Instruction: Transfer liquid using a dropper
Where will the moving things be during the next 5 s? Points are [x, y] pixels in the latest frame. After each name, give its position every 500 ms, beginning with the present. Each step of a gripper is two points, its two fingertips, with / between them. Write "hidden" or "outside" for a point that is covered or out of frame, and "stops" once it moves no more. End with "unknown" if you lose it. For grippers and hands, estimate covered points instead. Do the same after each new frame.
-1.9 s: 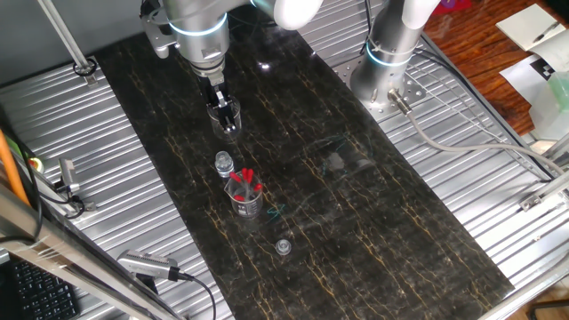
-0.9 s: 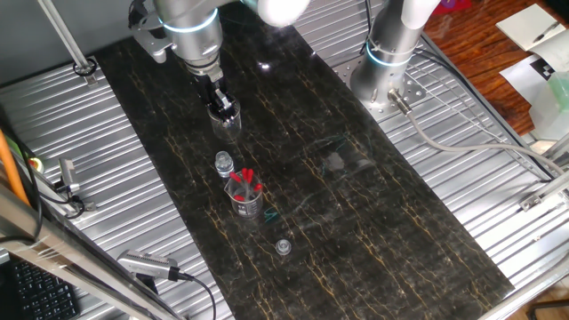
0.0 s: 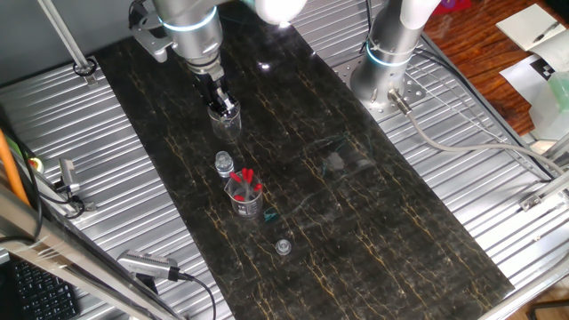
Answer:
gripper: [222, 118]/[222, 118] [224, 134]/[224, 134] [223, 139]/[223, 139] [222, 141]/[222, 141] [224, 139]/[224, 139] [223, 139]/[223, 139] [223, 140]/[223, 140] [232, 146]/[232, 146] [240, 166]/[235, 161] [250, 169]/[245, 164] [253, 172]/[249, 166]

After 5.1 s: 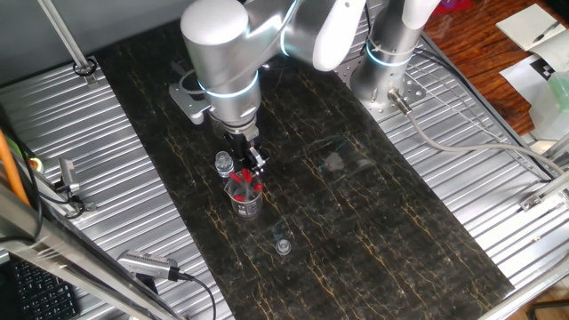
glass dropper with red bulb: [248, 188] [248, 188] [248, 188] [249, 188] [249, 186] [248, 185] [248, 183] [247, 180] [247, 173] [247, 166] [246, 159]
gripper: [253, 173]/[249, 168] [254, 174]/[249, 169] [254, 175]/[250, 170] [252, 173]/[252, 172] [252, 172]/[251, 172] [251, 170]/[251, 169] [251, 168]/[250, 168] [247, 167]/[247, 166] [245, 161]/[244, 161] [245, 150]/[245, 150] [246, 140]/[246, 140]

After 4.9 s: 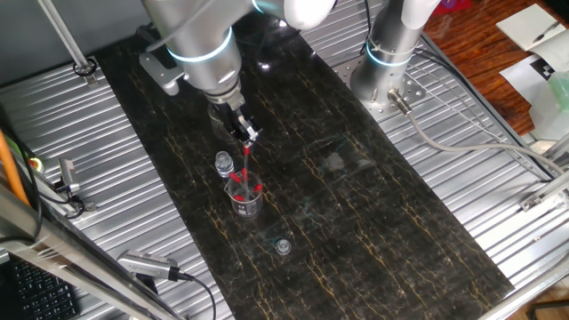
glass dropper with red bulb: [246, 161] [243, 151] [239, 143] [234, 142] [228, 140] [224, 138] stops
gripper: [246, 142]/[246, 142] [245, 130]/[244, 129] [239, 123]/[238, 123] [233, 121]/[233, 120] [227, 121]/[226, 121] [222, 117]/[222, 117] [219, 116]/[219, 116] stops

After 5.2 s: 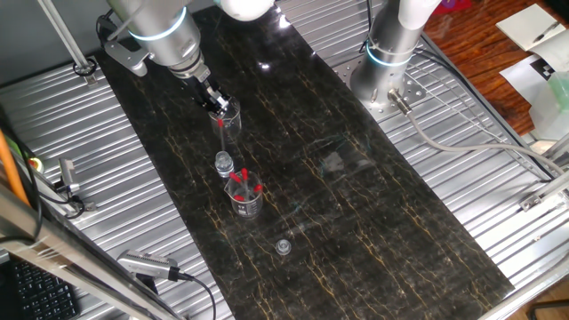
glass dropper with red bulb: [222, 135] [221, 139] [220, 143] [220, 148] [222, 153] [222, 155] stops
gripper: [219, 115]/[218, 115] [218, 119]/[218, 119] [217, 124]/[217, 124] [217, 130]/[217, 130] [218, 136]/[218, 135] [218, 138]/[218, 138] [219, 139]/[218, 139] [219, 139]/[218, 139] [221, 140]/[217, 138] [225, 143]/[213, 136] [224, 144]/[213, 137]

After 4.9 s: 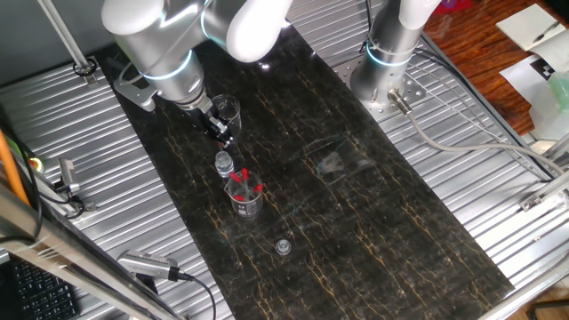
gripper: [224, 144]/[213, 137] [225, 145]/[213, 138] [225, 146]/[213, 140] [224, 147]/[215, 141] [224, 146]/[218, 143] [226, 148]/[216, 143] [229, 148]/[217, 142] [227, 146]/[221, 143] [225, 145]/[222, 143] [224, 144]/[222, 143] [222, 140]/[220, 139]

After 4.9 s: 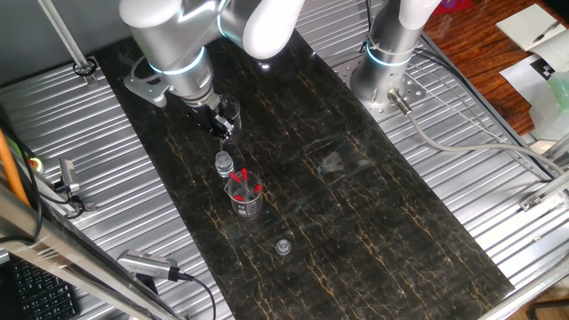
glass dropper with red bulb: [222, 149] [220, 144] [219, 139] [220, 131] [222, 118] [224, 111] stops
gripper: [222, 140]/[220, 139] [219, 136]/[217, 134] [217, 131]/[215, 129] [218, 120]/[216, 119] [220, 110]/[218, 109] [224, 103]/[221, 102] [223, 104]/[221, 103] [223, 104]/[221, 103] [224, 104]/[221, 102] [224, 104]/[222, 102] [221, 97]/[219, 95]

